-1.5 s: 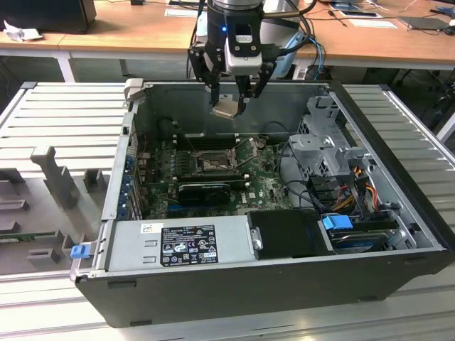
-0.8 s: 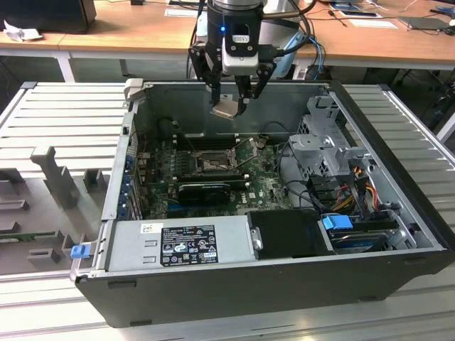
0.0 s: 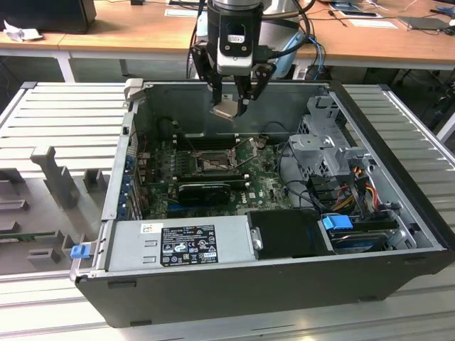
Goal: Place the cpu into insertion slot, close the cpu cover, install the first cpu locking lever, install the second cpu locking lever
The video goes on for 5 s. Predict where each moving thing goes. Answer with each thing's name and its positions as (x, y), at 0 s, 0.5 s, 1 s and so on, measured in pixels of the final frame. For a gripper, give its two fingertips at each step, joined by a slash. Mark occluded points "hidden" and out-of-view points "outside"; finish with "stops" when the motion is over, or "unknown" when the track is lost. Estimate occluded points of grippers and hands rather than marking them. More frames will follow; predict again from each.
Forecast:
gripper: (240, 114)/(219, 105) (240, 115)/(220, 106) (239, 116)/(220, 106) (239, 116)/(220, 106) (239, 117)/(221, 106) (239, 118)/(222, 106) (238, 119)/(222, 108) (238, 120)/(222, 109) stops

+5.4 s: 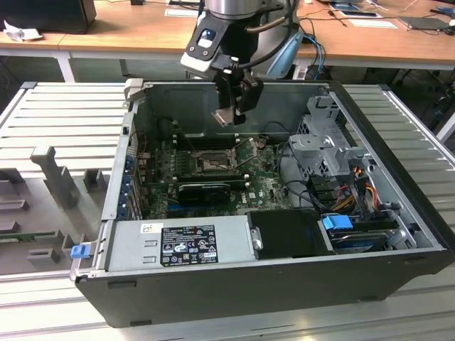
silver square CPU: (228, 116) (228, 117) (228, 119) (228, 122) (227, 125) (227, 129) (227, 131) (227, 133) (227, 135) stops
gripper: (237, 124)/(226, 111) (237, 126)/(227, 111) (236, 128)/(229, 113) (235, 130)/(230, 115) (234, 134)/(229, 120) (234, 138)/(229, 124) (234, 140)/(229, 126) (233, 142)/(229, 127) (233, 143)/(229, 129) stops

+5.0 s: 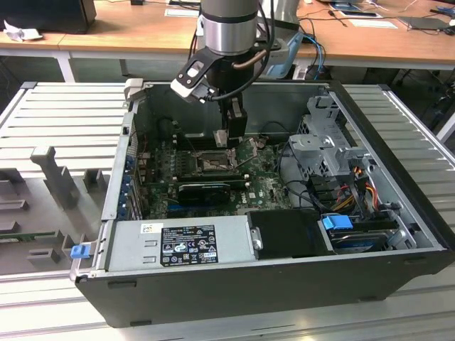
silver square CPU: (226, 139) (226, 139) (225, 140) (225, 141) (225, 142) (225, 143) (224, 145) (224, 146) (224, 147) (223, 149) (223, 152)
gripper: (232, 147)/(228, 132) (232, 148)/(228, 133) (232, 149)/(228, 134) (232, 150)/(228, 135) (231, 150)/(227, 136) (231, 153)/(227, 138) (230, 155)/(226, 140) (230, 155)/(226, 140) (229, 156)/(226, 141) (228, 159)/(225, 144) (227, 161)/(225, 147)

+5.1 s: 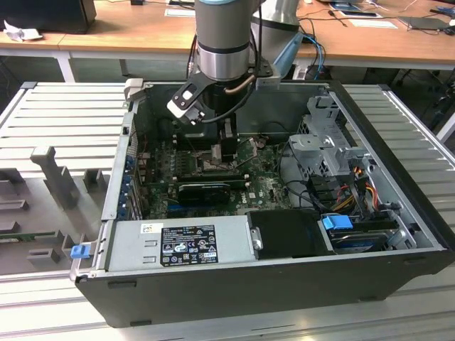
silver square CPU: (223, 153) (221, 153) (220, 154) (219, 154) (218, 154) (215, 156) (215, 158) stops
gripper: (227, 162)/(225, 147) (226, 163)/(224, 148) (224, 164)/(222, 150) (223, 162)/(221, 147) (221, 163)/(220, 149) (217, 165)/(216, 150) (217, 167)/(215, 153) stops

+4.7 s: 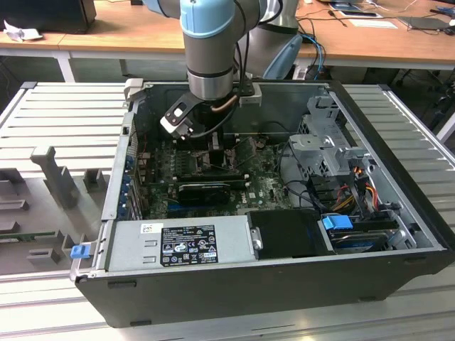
gripper: (216, 170)/(215, 156) (216, 170)/(215, 156) (216, 171)/(215, 156) (217, 171)/(215, 154) (217, 169)/(215, 152) (217, 164)/(216, 155) (216, 159)/(216, 159) (216, 158)/(216, 158) (217, 157)/(216, 157) (219, 157)/(219, 157) (219, 154)/(219, 154)

